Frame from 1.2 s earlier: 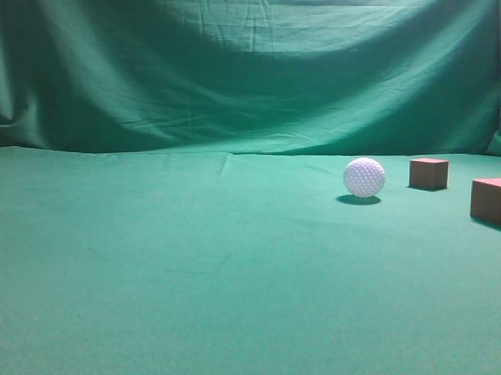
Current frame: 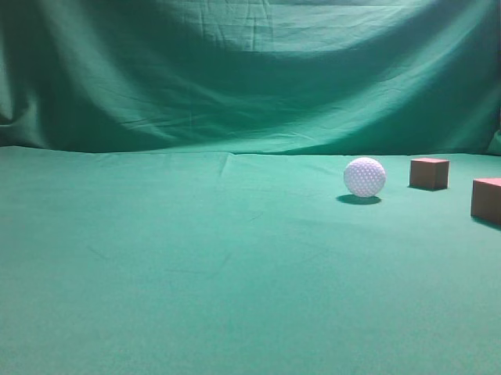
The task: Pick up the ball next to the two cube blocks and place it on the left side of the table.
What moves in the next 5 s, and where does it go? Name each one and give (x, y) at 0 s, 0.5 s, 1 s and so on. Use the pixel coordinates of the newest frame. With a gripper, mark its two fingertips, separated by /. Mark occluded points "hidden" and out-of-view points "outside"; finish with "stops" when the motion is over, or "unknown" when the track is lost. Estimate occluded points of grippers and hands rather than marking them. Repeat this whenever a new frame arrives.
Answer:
white golf ball: (364, 177) (364, 177) (364, 177) (363, 175) (357, 164) (351, 152) (261, 59) hidden hidden (0, 171) (0, 173)
robot's right gripper: outside outside outside (403, 80)/(442, 82) (334, 158)/(385, 161) (332, 165)/(358, 167) outside/(143, 9) outside outside outside/(29, 141) outside

